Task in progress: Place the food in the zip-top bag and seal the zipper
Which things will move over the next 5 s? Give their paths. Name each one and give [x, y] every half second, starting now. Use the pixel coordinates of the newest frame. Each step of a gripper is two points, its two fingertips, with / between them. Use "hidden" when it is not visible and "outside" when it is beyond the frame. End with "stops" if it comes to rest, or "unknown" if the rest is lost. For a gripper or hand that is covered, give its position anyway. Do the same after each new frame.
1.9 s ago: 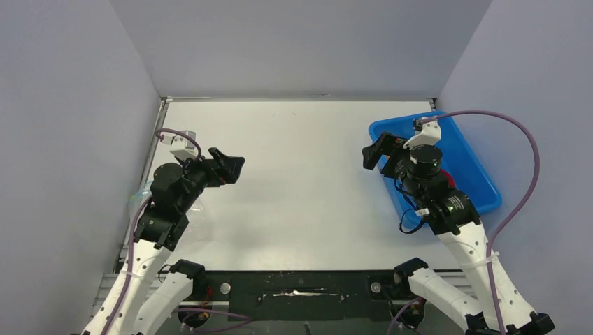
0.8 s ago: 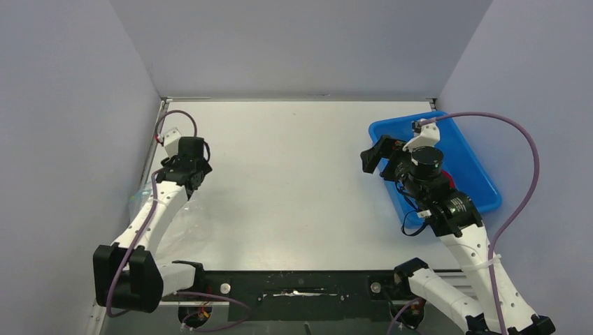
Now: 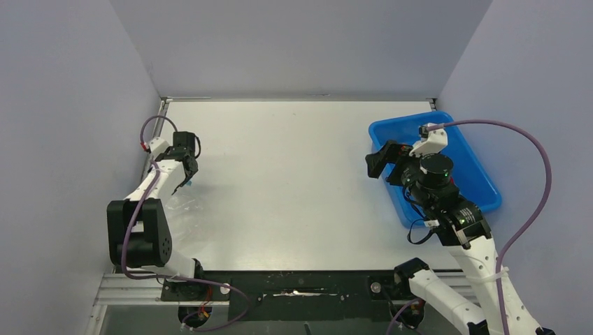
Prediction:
clear zip-top bag with blue zipper: [171, 214] [171, 213] [182, 204] [218, 184] [263, 176] [267, 178] [271, 180] [273, 180] [279, 184] [280, 182] [281, 177]
robot's left gripper: [170, 188]/[181, 177] [178, 181]/[178, 181] [196, 170]/[196, 170] [236, 162]/[236, 162] [268, 166]/[268, 166] [280, 177]/[280, 177] [281, 181]/[281, 181] [281, 182]/[281, 182] [275, 159]/[288, 161] [271, 165]/[284, 167] [267, 157]/[267, 157]
robot's right gripper: [368, 156]/[396, 160] [368, 160]/[395, 164] [363, 160]/[389, 165] [349, 158]/[369, 163] [326, 158]/[334, 162] [294, 170]/[303, 174] [294, 163]/[304, 168] [303, 171]/[303, 171] [299, 166]/[299, 166] [298, 164]/[298, 164] [320, 164]/[320, 164]

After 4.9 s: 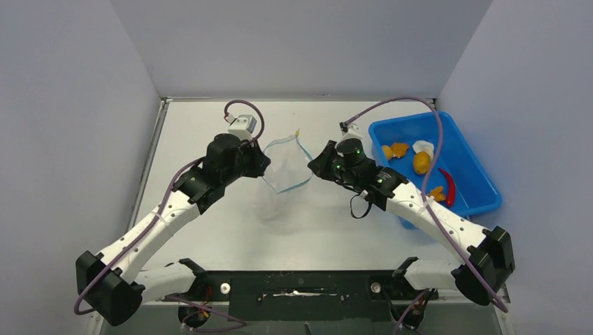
clear zip-top bag with blue zipper: [282, 177] [278, 177] [275, 178] [271, 180] [266, 183] [263, 183] [262, 185] [261, 187] [263, 186] stops
orange-yellow oval toy food: [422, 163] [422, 163] [422, 163] [422, 163] [422, 163] [422, 163] [422, 161] [423, 158] [408, 151] [388, 144] [366, 138]
robot's left gripper: [269, 159]/[269, 159] [270, 158]/[270, 158] [262, 160]/[262, 160] [263, 164]/[263, 164] [259, 170]/[259, 170] [256, 169]/[256, 169] [255, 169]/[255, 169] [256, 171]/[256, 171] [257, 173]/[257, 173] [260, 171]/[260, 171] [264, 169]/[264, 169]
robot's right gripper: [312, 164]/[312, 164] [315, 172]/[315, 172] [311, 170]/[322, 171] [357, 144]/[376, 146] [409, 145]/[429, 152] [414, 153]/[435, 161] [415, 159]/[430, 164] [420, 154]/[433, 159] [417, 149]/[432, 154] [400, 135]/[415, 140] [363, 140]/[378, 142]

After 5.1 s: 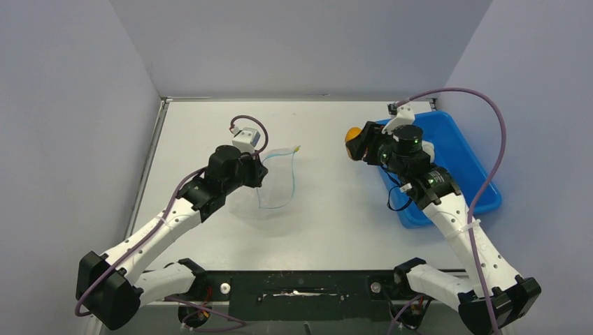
clear zip-top bag with blue zipper: [269, 184] [275, 183] [277, 183] [278, 184] [279, 184] [281, 184] [278, 184] [271, 188] [271, 194] [271, 193] [267, 191]
orange-yellow oval toy food: [355, 143] [324, 149] [312, 156] [303, 168] [294, 179] [286, 193] [278, 198] [262, 200] [255, 206] [262, 206] [263, 205]
robot's left gripper: [267, 169]/[267, 169] [275, 169]/[275, 169] [280, 170]/[280, 170] [283, 167]/[283, 167] [284, 166]/[284, 166] [284, 167]/[284, 167] [273, 167]/[273, 167] [268, 172]/[268, 172] [267, 180]/[267, 180] [266, 178]/[266, 178] [261, 177]/[261, 177]
robot's right gripper: [349, 144]/[363, 145] [321, 148]/[333, 150] [309, 156]/[320, 158] [296, 165]/[306, 168] [299, 168]/[312, 173] [303, 169]/[319, 173] [311, 154]/[329, 156] [352, 126]/[373, 127] [404, 130]/[419, 132] [417, 145]/[430, 146] [422, 142]/[440, 143]

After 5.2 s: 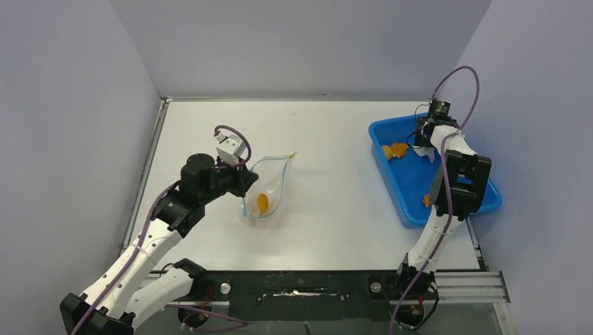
clear zip-top bag with blue zipper: [265, 190] [261, 189] [260, 186] [257, 182] [258, 180] [261, 173] [263, 162] [266, 173] stops
orange-yellow oval toy food: [261, 204] [258, 202] [258, 200] [256, 197] [255, 198] [256, 193] [261, 173] [266, 185] [268, 186] [269, 188] [255, 193]
white toy mushroom: [424, 150] [424, 150] [421, 149] [420, 149] [422, 144] [411, 134] [374, 134] [311, 148] [289, 155] [275, 161] [280, 167]
robot's left gripper: [257, 175]/[257, 175] [254, 172]/[254, 172] [253, 172]/[253, 172] [247, 167]/[247, 167] [250, 167]/[250, 167] [251, 158]/[251, 158] [254, 151]/[254, 151] [256, 160]/[256, 160] [258, 160]/[258, 160] [262, 162]/[262, 162] [263, 162]/[263, 162]
robot's right gripper: [425, 145]/[442, 146] [419, 148]/[435, 150] [419, 150]/[427, 151] [422, 154]/[424, 155] [421, 149]/[423, 150] [424, 134]/[426, 135] [376, 144]/[378, 144] [317, 157]/[319, 156] [294, 166]/[295, 166] [279, 171]/[280, 172] [286, 175]/[288, 175]

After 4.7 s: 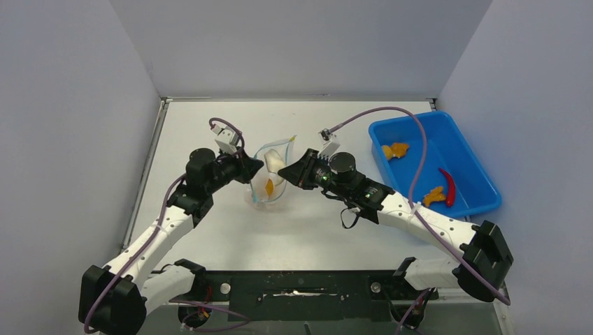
clear zip-top bag with blue zipper: [270, 175] [267, 177] [265, 181] [265, 184] [265, 187] [264, 190] stops
orange-yellow oval toy food: [269, 189] [248, 195] [246, 197] [250, 196] [253, 195] stops
white toy mushroom: [275, 163] [279, 174] [261, 195] [260, 197] stops
robot's left gripper: [263, 162]/[263, 162] [263, 162]/[263, 162] [262, 167]/[262, 167] [260, 168]/[260, 168] [259, 174]/[259, 174] stops
robot's right gripper: [281, 172]/[282, 173] [288, 178]/[292, 178] [280, 176]/[290, 176] [304, 157]/[317, 155] [362, 133]/[379, 134] [410, 140]/[424, 145] [422, 148]/[433, 154] [411, 151]/[420, 158] [405, 152]/[413, 158] [404, 149]/[411, 155] [400, 148]/[408, 153]

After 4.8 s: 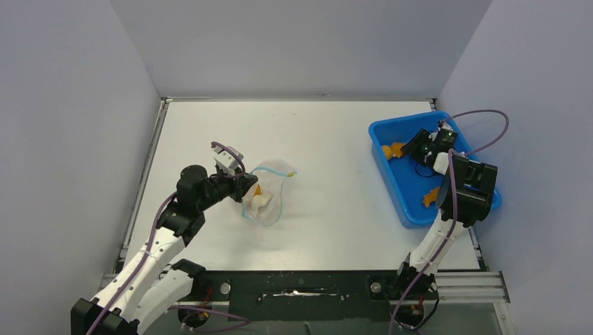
robot's right gripper: [403, 149]/[411, 154] [399, 148]/[406, 153] [401, 149]/[404, 152] [406, 154]/[408, 156] [415, 157]/[420, 161] [398, 153]/[413, 161] [398, 158]/[415, 164] [406, 160]/[414, 163] [401, 157]/[422, 162] [400, 152]/[421, 154] [401, 152]/[416, 153]

